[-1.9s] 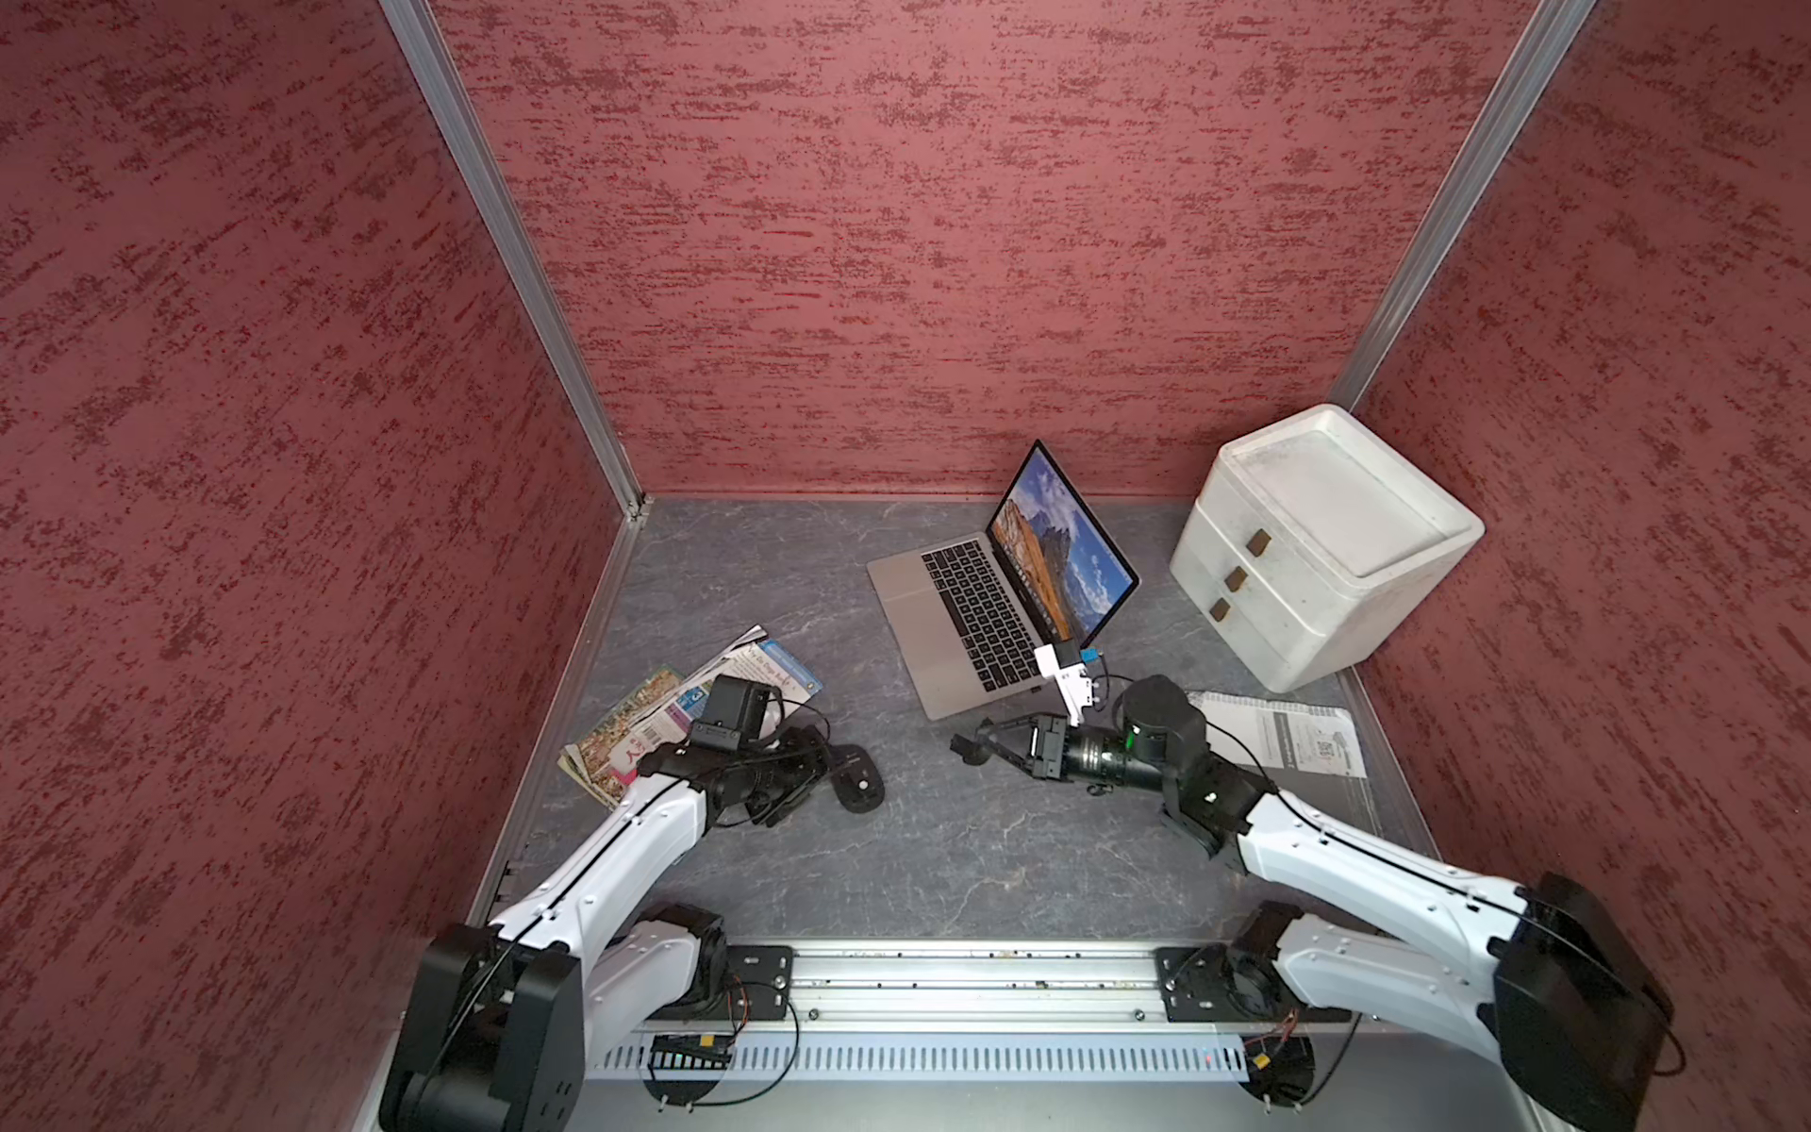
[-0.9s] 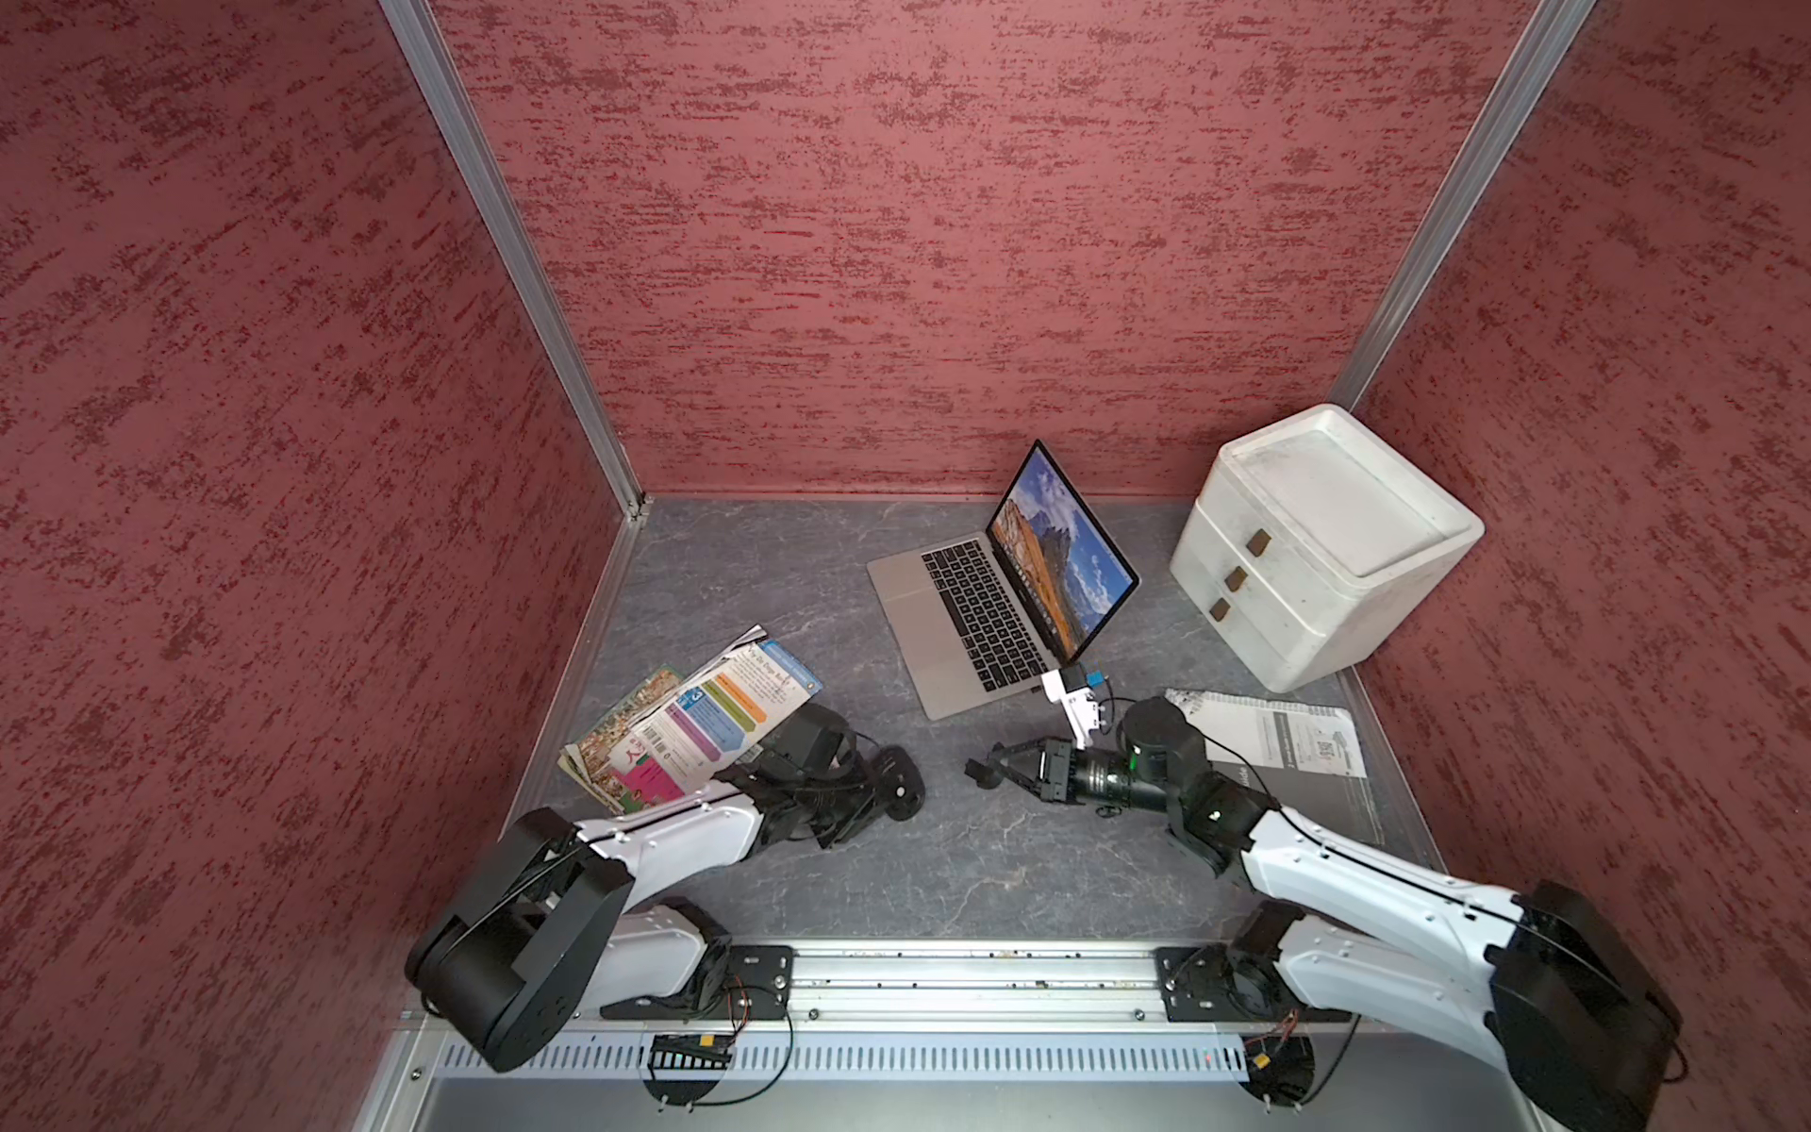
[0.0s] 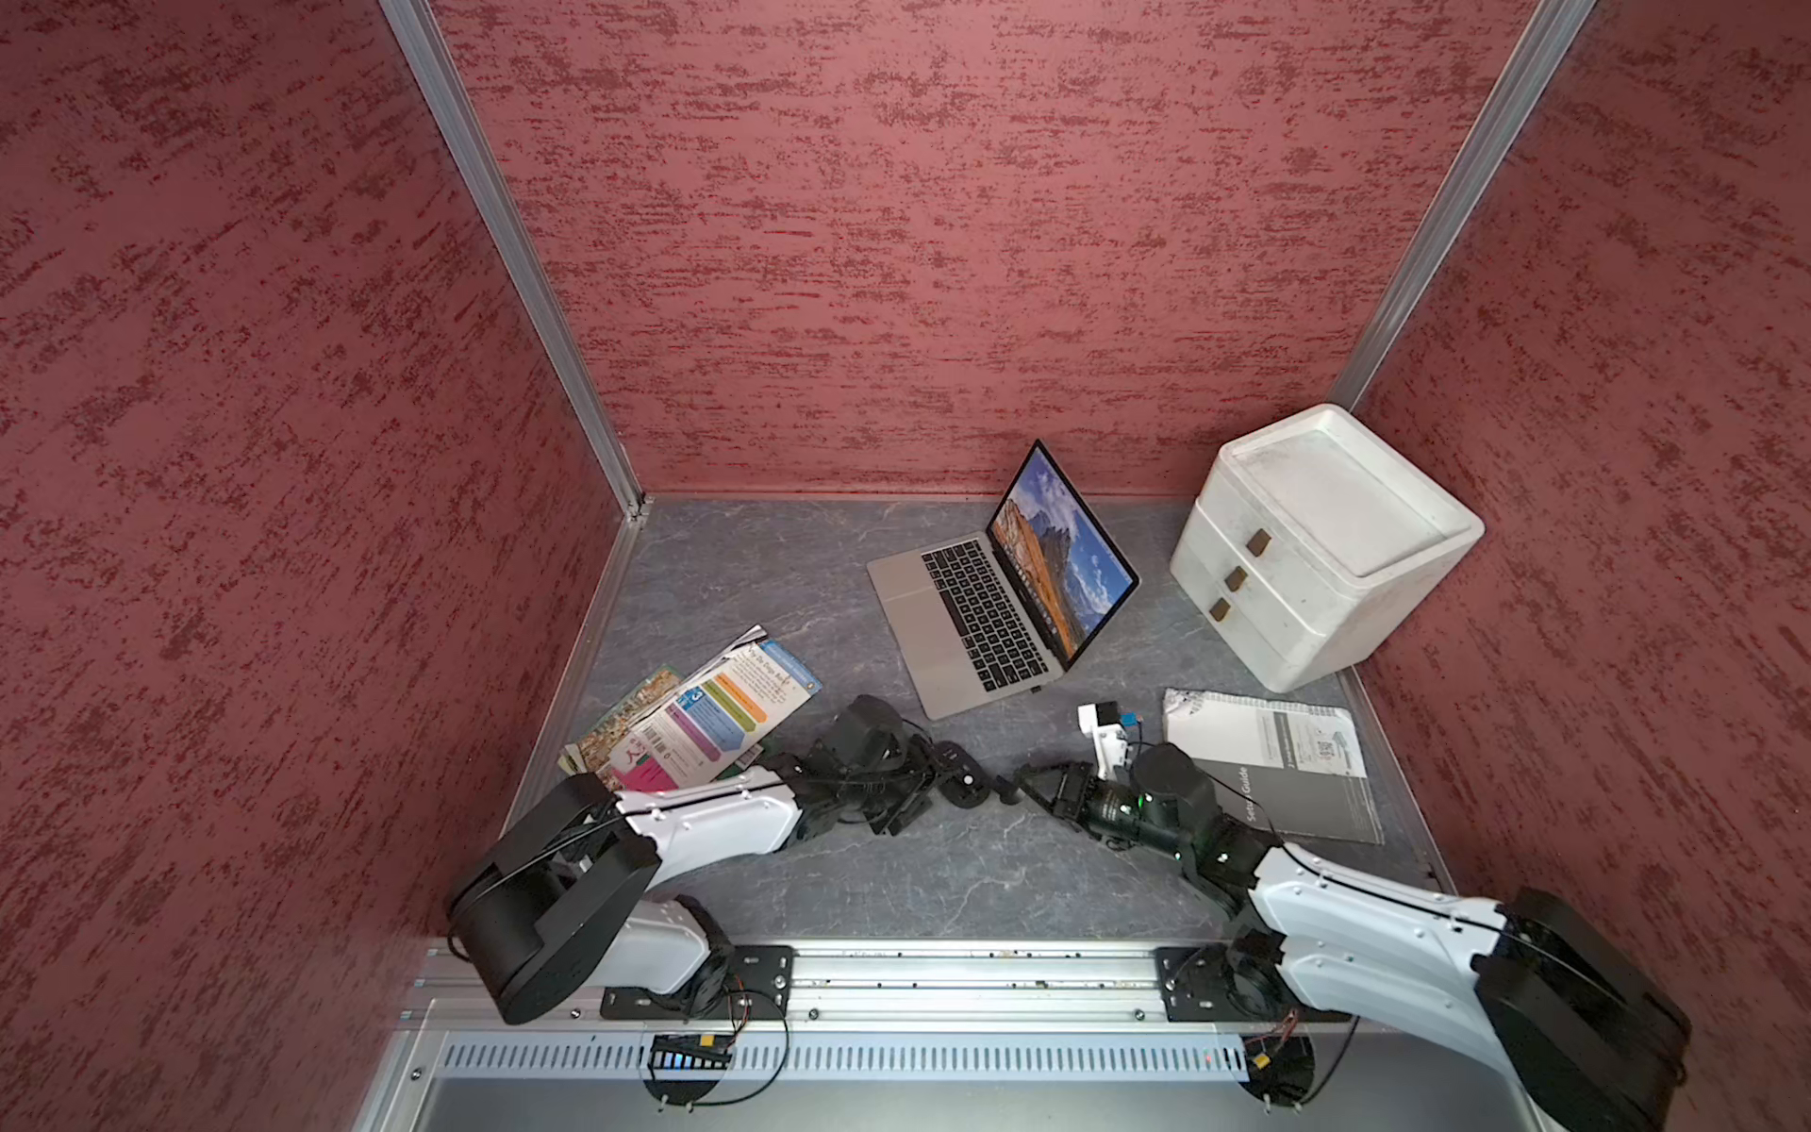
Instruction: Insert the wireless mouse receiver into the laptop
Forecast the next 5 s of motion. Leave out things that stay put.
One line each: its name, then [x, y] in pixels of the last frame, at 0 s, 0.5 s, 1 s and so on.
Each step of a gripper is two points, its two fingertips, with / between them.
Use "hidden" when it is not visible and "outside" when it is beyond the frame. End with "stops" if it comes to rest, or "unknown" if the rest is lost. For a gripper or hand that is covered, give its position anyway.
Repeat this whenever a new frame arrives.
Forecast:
black wireless mouse: [959, 773] [959, 773] [964, 778] [971, 784] [975, 785] [978, 782] [984, 783] [992, 786] [996, 789] stops
robot's left gripper: [929, 800]/[956, 769] [905, 755]/[949, 733] [934, 739]/[976, 721] [941, 776]/[984, 759] [929, 777]/[986, 811] [936, 764]/[985, 812] [950, 778]/[977, 810] [962, 782]/[982, 821] [967, 789]/[984, 831] stops

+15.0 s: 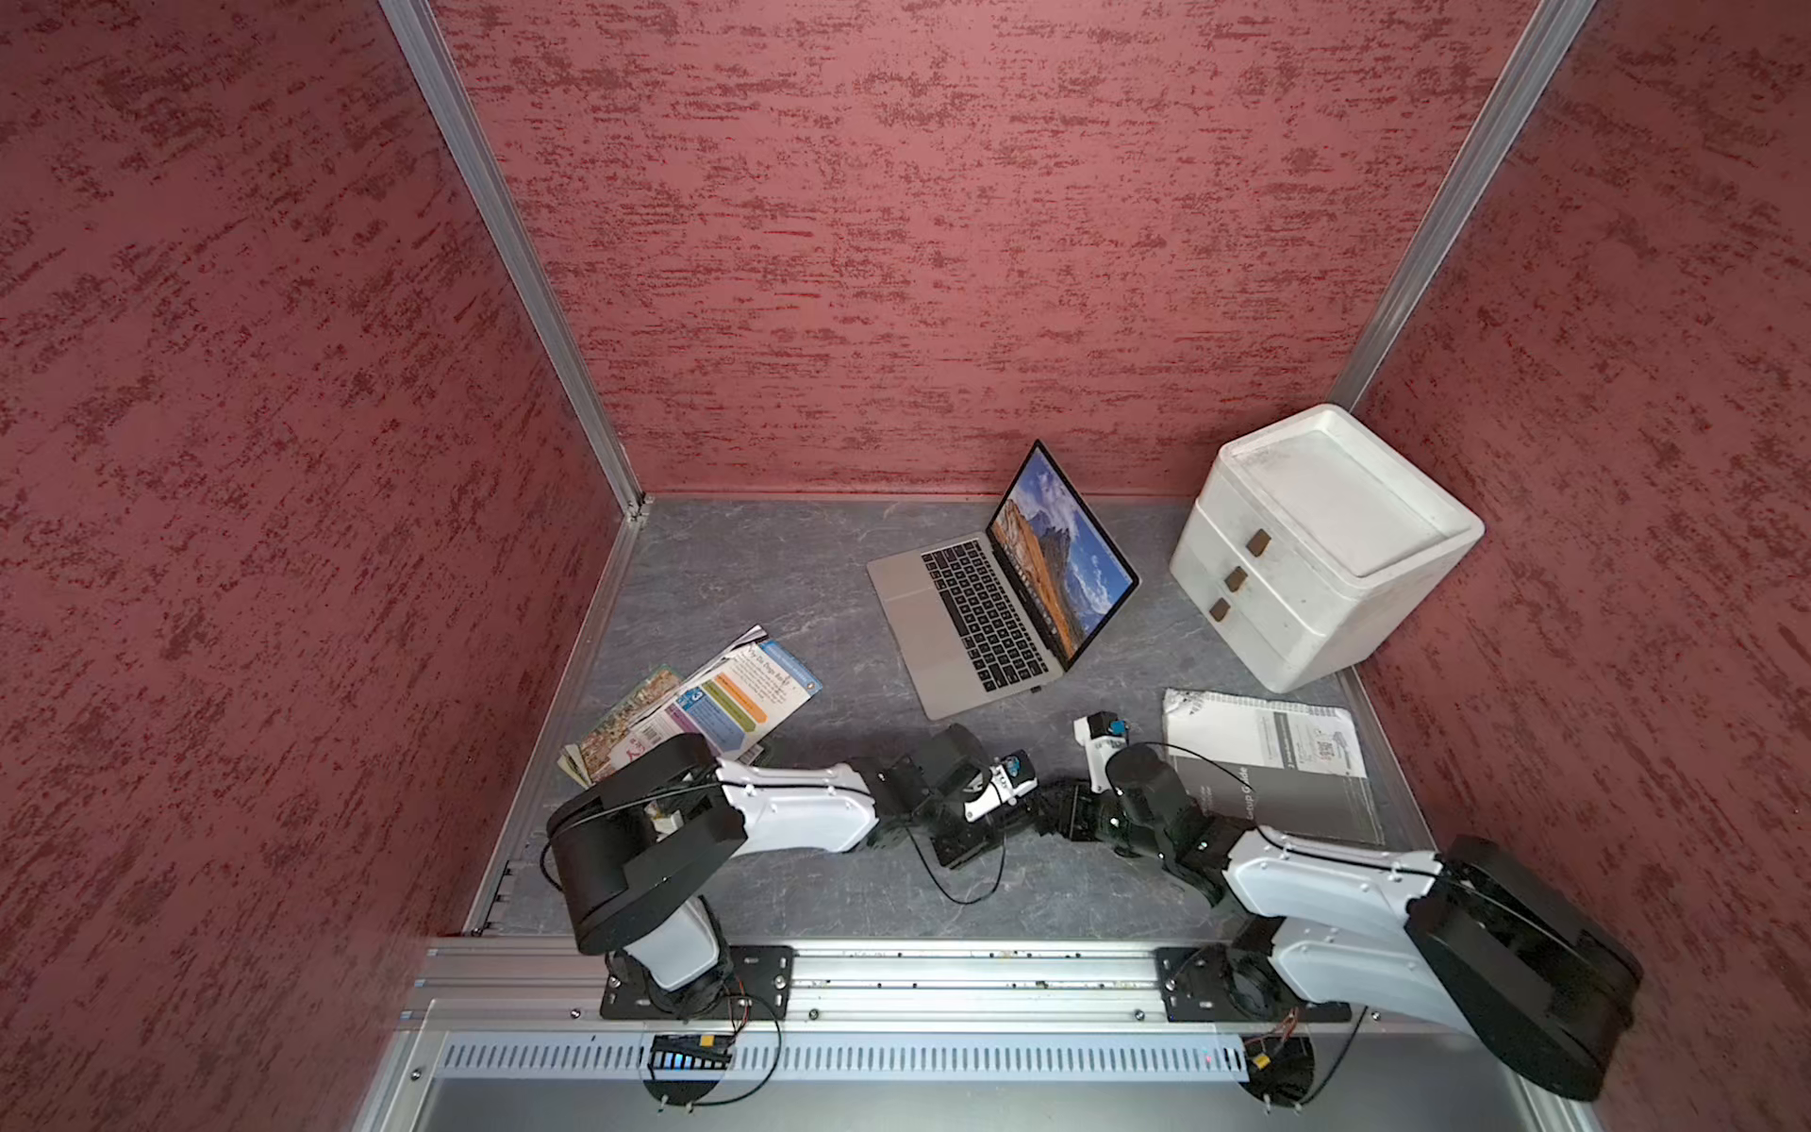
black mouse battery cover: [1038, 809] [1045, 826] [1061, 869] [1061, 869] [1061, 869] [1053, 869] [1042, 868] [1033, 866] [1027, 865] [1017, 863] [1011, 860]
robot's left gripper: [979, 800]/[997, 841] [981, 799]/[997, 842] [968, 784]/[994, 841] [944, 741]/[999, 778] [923, 773]/[978, 792] [968, 837]/[1005, 844] [995, 874]/[1027, 871] [992, 881]/[1022, 874] [971, 883]/[997, 876] [970, 882]/[997, 875] [990, 880]/[1016, 873]
robot's right gripper: [1033, 795]/[1045, 796] [1037, 797]/[1041, 797] [1052, 816]/[1058, 817] [1062, 842]/[1097, 839] [1045, 867]/[1073, 854] [1045, 857]/[1055, 853] [1040, 860]/[1049, 858] [1035, 872]/[1054, 873] [1016, 860]/[1043, 858] [1028, 852]/[1046, 851] [1028, 849]/[1038, 849]

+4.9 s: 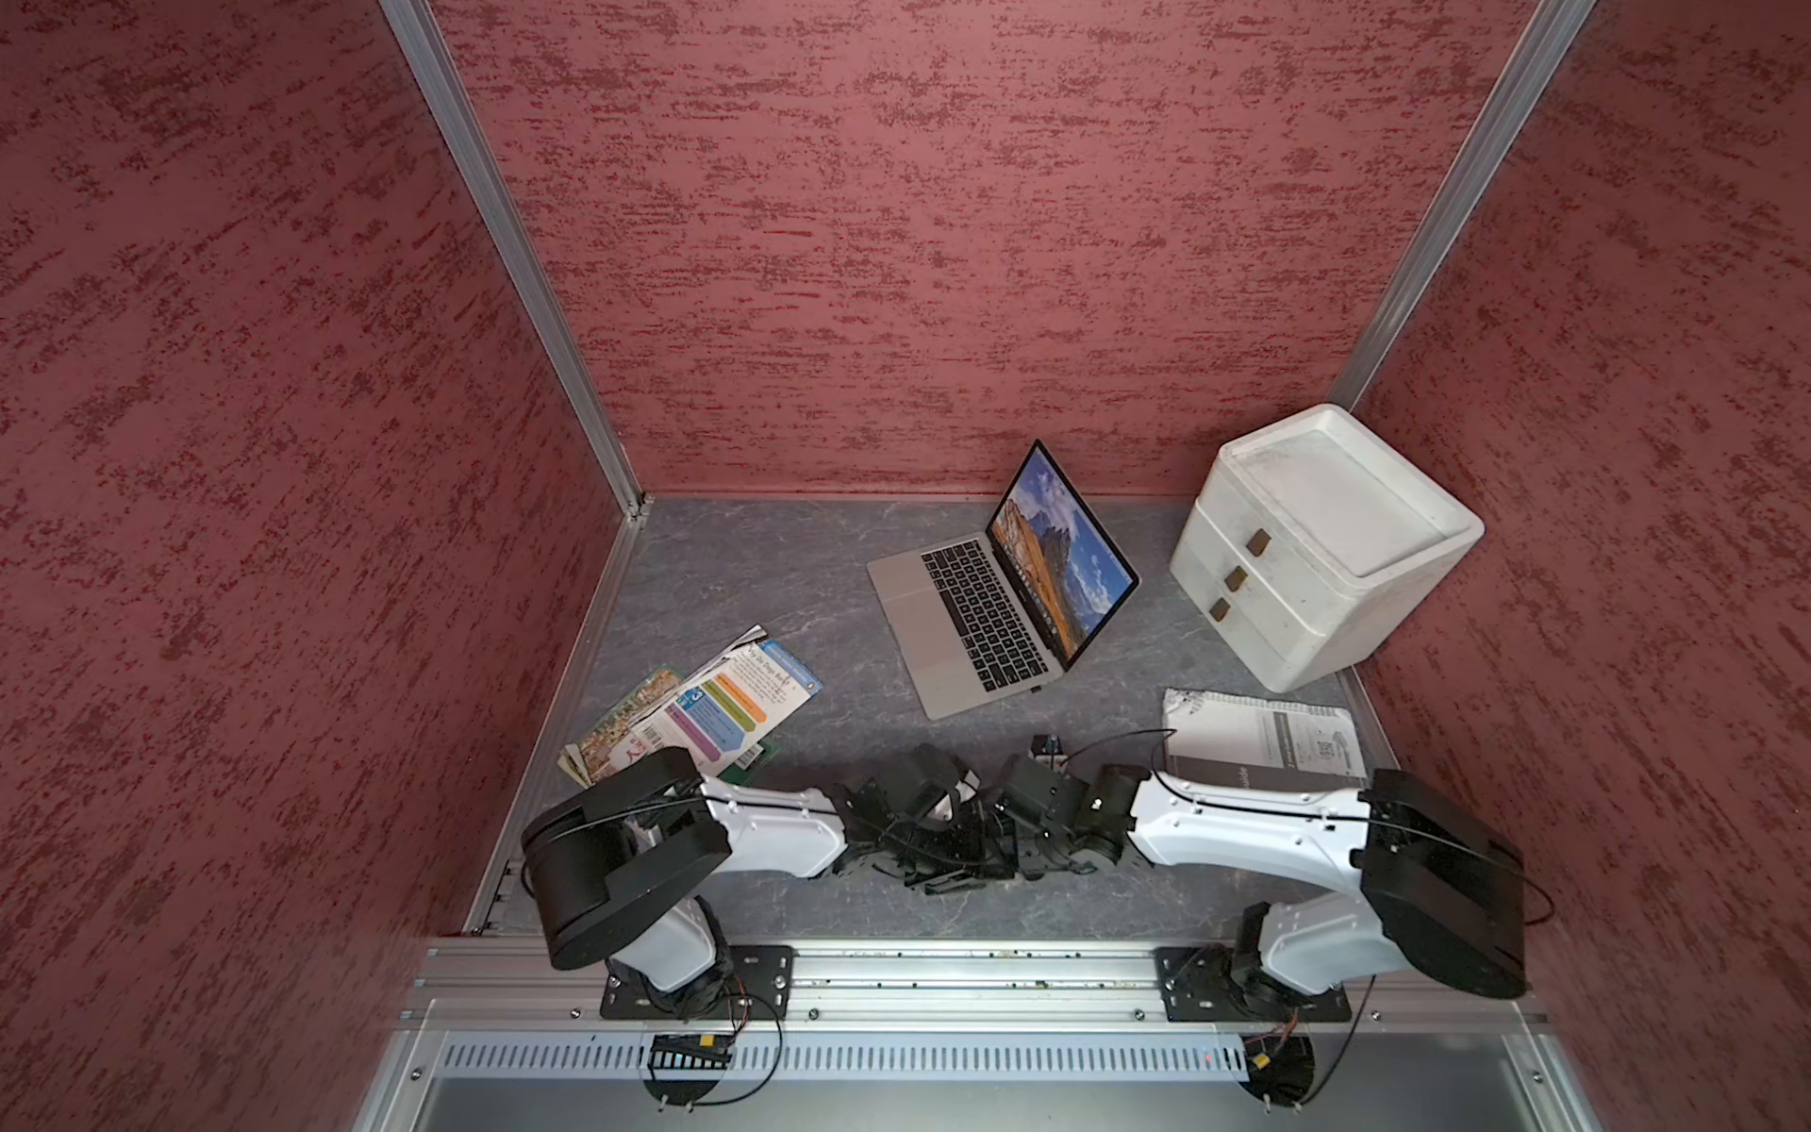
black mouse battery cover: [1010, 860] [1013, 857] [1013, 855] [1010, 787] [1012, 747] [1029, 741] [1048, 741] [1050, 755] [1042, 759] stops
robot's left gripper: [985, 882]/[1012, 874] [1000, 874]/[1012, 869] [1014, 864]/[1014, 864] [1001, 801]/[1001, 801] [998, 761]/[999, 761] [995, 768]/[997, 767] [966, 746]/[1004, 810] [970, 782]/[982, 855] [982, 785]/[988, 842] [975, 772]/[980, 813] [973, 754]/[977, 794]
robot's right gripper: [1030, 850]/[1041, 849] [1021, 848]/[1031, 848] [1020, 848]/[1030, 848] [1039, 764]/[1076, 770] [1020, 749]/[1020, 756] [1022, 743]/[1021, 744] [1059, 732]/[1060, 733] [1055, 751]/[1056, 752] [1052, 756]/[1053, 758] [1035, 761]/[1036, 763] [1023, 754]/[1024, 756]

